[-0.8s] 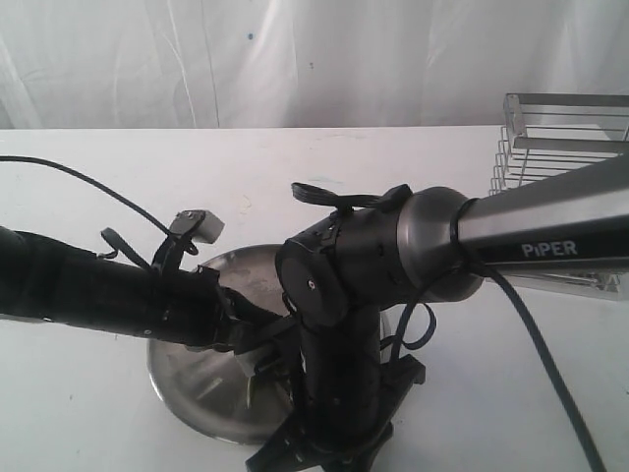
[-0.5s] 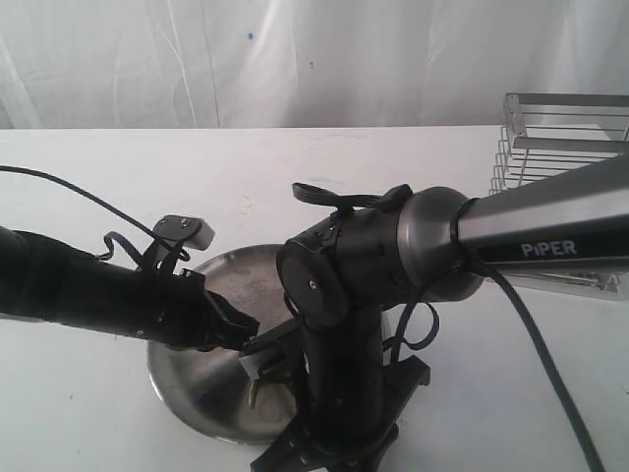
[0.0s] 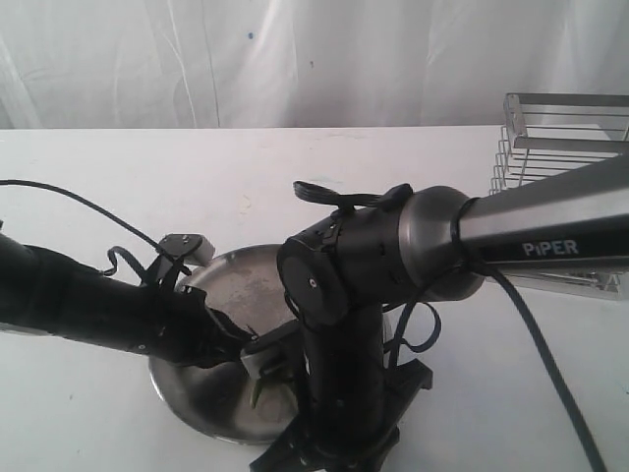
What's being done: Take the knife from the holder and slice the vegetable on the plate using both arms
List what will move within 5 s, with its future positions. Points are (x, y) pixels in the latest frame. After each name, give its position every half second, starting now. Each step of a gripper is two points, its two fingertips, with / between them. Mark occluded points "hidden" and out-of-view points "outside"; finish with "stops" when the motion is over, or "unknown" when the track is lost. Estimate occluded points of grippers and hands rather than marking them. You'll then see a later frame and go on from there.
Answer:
black knife: (293, 396) (275, 386) (265, 367) (277, 327) (263, 335) (258, 338) stops
green vegetable piece with stem: (264, 383) (253, 374) (244, 368) stops
robot's left gripper: (259, 351)/(261, 352) (220, 236)/(223, 236) (146, 214)/(149, 214) (129, 248)/(133, 248) (135, 246)/(139, 246) outside outside outside outside outside outside
robot's right gripper: outside outside (290, 463)/(308, 452) (289, 394)/(305, 387) (280, 382)/(315, 364) (565, 78)/(565, 78) outside outside outside outside outside

